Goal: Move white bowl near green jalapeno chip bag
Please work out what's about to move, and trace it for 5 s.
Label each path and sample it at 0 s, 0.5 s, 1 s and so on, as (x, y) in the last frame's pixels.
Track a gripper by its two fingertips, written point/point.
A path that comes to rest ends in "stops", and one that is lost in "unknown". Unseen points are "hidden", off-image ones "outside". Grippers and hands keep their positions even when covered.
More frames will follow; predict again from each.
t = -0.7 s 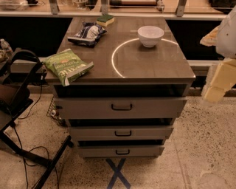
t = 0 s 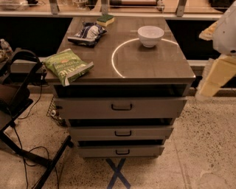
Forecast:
robot gripper with yellow fingers: (200, 100)/(199, 37) (184, 76)/(186, 33) (169, 53)/(173, 30) (165, 50)/(167, 28) (160, 47)/(162, 26) (158, 46)/(159, 26) (160, 49)/(160, 29) (159, 52)/(159, 31) (154, 55)/(155, 33) (150, 55)/(152, 36) (148, 51)/(150, 39)

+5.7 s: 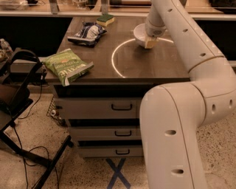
white bowl: (146, 35) (149, 34) (152, 27) (148, 30) (143, 34) (133, 37) (116, 39) (110, 42) (104, 47) (100, 50) (100, 51)
robot gripper with yellow fingers: (147, 48)/(148, 41) (150, 44)/(151, 38) (155, 37)/(155, 31) (152, 42)/(152, 34) (150, 47)/(148, 37) (142, 52)/(139, 41) (126, 53)/(124, 42) (120, 56)/(117, 46) (114, 59)/(111, 50) (111, 62)/(108, 54) (111, 63)/(108, 55)

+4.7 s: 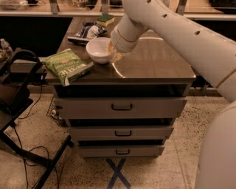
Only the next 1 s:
robot gripper with yellow fingers: (111, 62)/(108, 54) (113, 65)/(106, 54) (117, 72)/(101, 51)

